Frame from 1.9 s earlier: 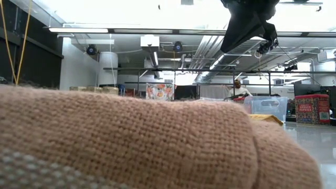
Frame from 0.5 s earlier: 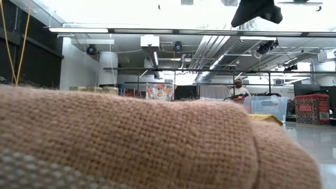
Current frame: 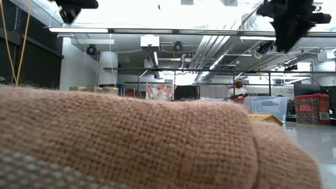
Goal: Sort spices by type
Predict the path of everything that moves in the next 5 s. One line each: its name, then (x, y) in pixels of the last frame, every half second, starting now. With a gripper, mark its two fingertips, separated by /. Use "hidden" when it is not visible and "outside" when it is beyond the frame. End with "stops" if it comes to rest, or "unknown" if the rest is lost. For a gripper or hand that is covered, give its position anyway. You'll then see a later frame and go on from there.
red smoked paprika tin: (312, 110) (312, 110) (312, 110) (312, 106) (312, 101) (281, 69) (259, 81) (257, 100) (256, 106) (255, 109) (255, 109)
robot's left gripper: (97, 5)/(97, 5) (116, 17)/(116, 17) (123, 21)/(123, 21) (123, 27)/(123, 27) (123, 29)/(123, 29) (124, 32)/(124, 32) (124, 34)/(124, 34) (124, 33)/(124, 33) (124, 33)/(124, 33) outside outside
robot's right gripper: (277, 52)/(282, 52) (290, 83)/(308, 79) (304, 95)/(321, 91) (295, 105)/(315, 103) (303, 104)/(317, 103) (271, 58)/(281, 60) (254, 80)/(263, 78) (251, 95)/(261, 93) (250, 97)/(263, 95) (237, 63)/(248, 64) (228, 52)/(229, 52)

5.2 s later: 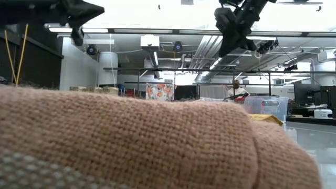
robot's left gripper: (107, 9)/(107, 9) (92, 42)/(92, 42) (91, 42)/(91, 42) (91, 42)/(91, 42) (91, 42)/(91, 42) (91, 42)/(91, 42) (87, 32)/(87, 32) (86, 26)/(86, 26) (87, 29)/(87, 29) stops
robot's right gripper: (221, 57)/(221, 57) (214, 31)/(214, 31) (252, 19)/(252, 19) (229, 32)/(229, 32) (249, 43)/(249, 43) (256, 69)/(255, 69) (263, 61)/(263, 61) (265, 43)/(265, 43) (265, 49)/(265, 49) stops

